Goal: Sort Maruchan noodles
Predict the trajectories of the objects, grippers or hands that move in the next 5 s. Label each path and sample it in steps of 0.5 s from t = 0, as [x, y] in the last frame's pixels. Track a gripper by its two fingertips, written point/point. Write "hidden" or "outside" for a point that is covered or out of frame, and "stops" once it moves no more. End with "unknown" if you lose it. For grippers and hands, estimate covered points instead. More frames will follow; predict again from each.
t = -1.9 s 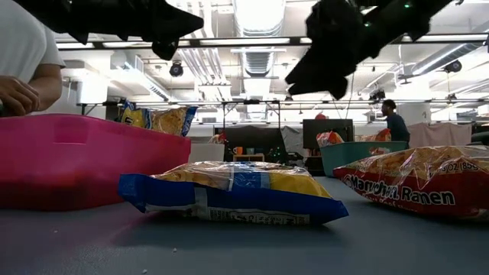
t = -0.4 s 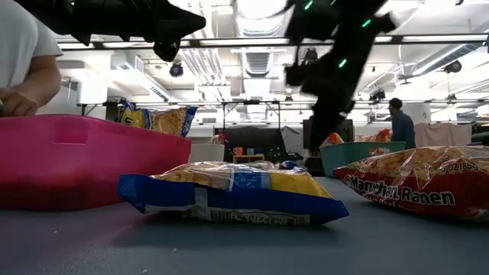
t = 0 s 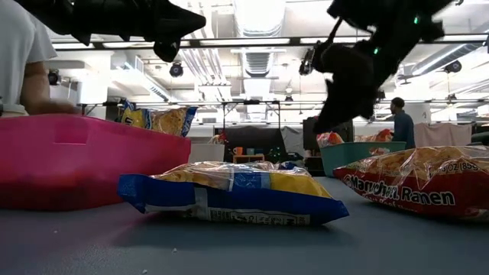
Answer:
blue and yellow ramen packet: [266, 170] [266, 170] [280, 171] [280, 171] [280, 171] [280, 171] [282, 171] [281, 170] [280, 168] [280, 166] [280, 163]
robot's left gripper: [205, 22]/[205, 22] [206, 13]/[206, 13] [223, 30]/[223, 30] [246, 65]/[246, 65] [254, 111]/[254, 111] [257, 140]/[257, 140] [251, 155]/[251, 155] [248, 171]/[248, 171] stops
robot's right gripper: [316, 132]/[316, 132] [258, 143]/[259, 143] [287, 160]/[287, 160] [334, 131]/[334, 131] [326, 139]/[327, 140] [322, 143]/[339, 158] [297, 154]/[320, 175] [281, 158]/[302, 182] [275, 158]/[293, 180] [272, 153]/[288, 175] [275, 157]/[285, 170]

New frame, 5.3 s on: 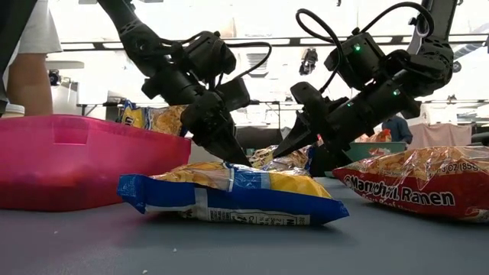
blue and yellow ramen packet: [280, 162] [280, 162] [280, 161] [277, 157] [272, 151] [267, 147] [265, 145] [264, 145] [265, 145] [266, 143] [269, 134]
robot's left gripper: [248, 173]/[248, 173] [249, 172]/[249, 172] [255, 159]/[255, 158] [260, 103]/[260, 101] [233, 22]/[231, 19] [233, 30]/[231, 27] [252, 97]/[251, 95] [261, 124]/[257, 123] [261, 123]/[260, 123] [264, 132]/[262, 130] [265, 126]/[264, 125]
robot's right gripper: [275, 157]/[285, 170] [276, 157]/[285, 170] [276, 157]/[285, 170] [275, 150]/[285, 164] [274, 118]/[282, 133] [276, 122]/[278, 127] [272, 114]/[272, 115] [272, 116]/[272, 116] [272, 113]/[272, 114] [272, 112]/[272, 113] [276, 84]/[277, 96]

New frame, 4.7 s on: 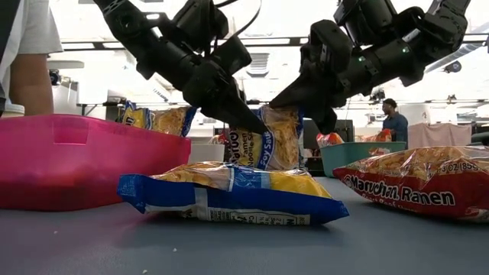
blue and yellow ramen packet: [266, 142] [270, 128] [233, 4] [188, 56] [144, 108] [146, 114] [149, 119] [145, 119] stops
robot's left gripper: [264, 129]/[263, 129] [267, 110]/[265, 109] outside [162, 62]/[155, 56] [153, 99]/[146, 95] [156, 101]/[148, 97] [159, 110]/[152, 105] [150, 113]/[143, 109] [148, 113]/[135, 105] [139, 88]/[123, 74] [138, 67]/[131, 65]
robot's right gripper: [271, 106]/[272, 111] [287, 60]/[287, 75] [310, 11]/[310, 25] [301, 36]/[302, 48] [298, 41]/[300, 52] [298, 42]/[300, 52] [298, 42]/[300, 53] [298, 42]/[300, 53] [297, 39]/[300, 51] stops

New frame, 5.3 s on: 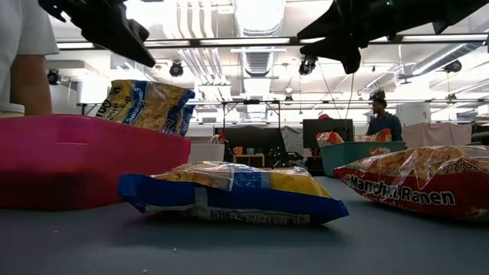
robot's left gripper: [153, 65]/[153, 65] [148, 90]/[148, 90] [155, 72]/[155, 72] [179, 13]/[179, 13] [185, 15]/[185, 15] [187, 19]/[187, 19] [200, 23]/[200, 23] [241, 53]/[241, 53] [253, 100]/[253, 100] [255, 120]/[255, 120] [254, 129]/[254, 129]
robot's right gripper: [297, 39]/[299, 51] [294, 44]/[297, 56] [289, 35]/[292, 48] [295, 52]/[299, 61] [405, 140]/[410, 141] [423, 161]/[423, 161] [327, 115]/[327, 115] [341, 131]/[341, 131] [330, 143]/[331, 143] [325, 139]/[336, 150] [311, 136]/[330, 160]

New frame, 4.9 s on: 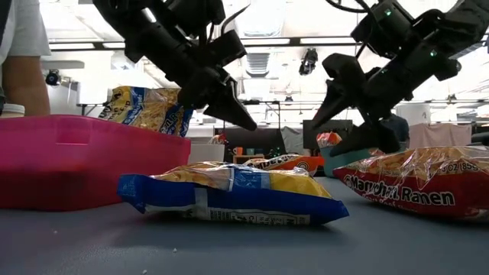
orange ramen packet: [283, 166] [283, 166] [280, 166] [279, 166] [278, 165] [277, 165] [280, 164] [286, 155] [310, 140] [323, 139] [336, 139]
robot's left gripper: [254, 125]/[254, 125] [254, 129]/[254, 129] [254, 129]/[254, 129] [255, 127]/[255, 127] [257, 125]/[257, 125] [258, 124]/[258, 124] [258, 124]/[258, 124] [258, 123]/[258, 123] [260, 82]/[260, 82] [235, 27]/[235, 27] [213, 26]/[213, 26]
robot's right gripper: [312, 130]/[330, 153] [295, 147]/[314, 172] [282, 150]/[298, 177] [281, 151]/[296, 175] [282, 155]/[294, 173] [285, 158]/[292, 170] [287, 163]/[290, 166] [291, 148]/[291, 148] [316, 105]/[316, 105] [326, 53]/[326, 53] [346, 50]/[346, 50]

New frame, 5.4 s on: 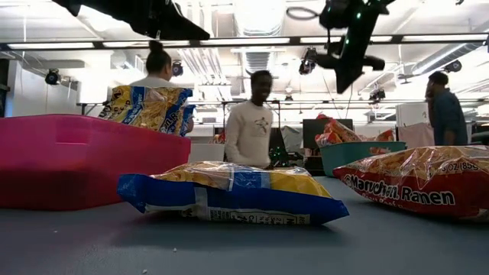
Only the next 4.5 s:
red ramen packet: [424, 183] [424, 183] [424, 183] [424, 183] [424, 183] [424, 183] [424, 183] [403, 181] [392, 181] [392, 181]
robot's left gripper: [209, 37]/[209, 37] [209, 37]/[209, 37] [209, 37]/[209, 37] [209, 37]/[209, 37] [209, 37]/[209, 37] [209, 35]/[209, 35] [209, 36]/[209, 36] [212, 41]/[212, 41] [222, 49]/[222, 49] [224, 44]/[224, 44]
robot's right gripper: [339, 92]/[339, 92] [329, 100]/[329, 100] [333, 126]/[333, 126] [330, 105]/[330, 105] [333, 81]/[333, 81] [440, 124]/[440, 124] [414, 161]/[414, 161] [338, 161]/[338, 161] [335, 127]/[335, 127] [442, 180]/[442, 180]

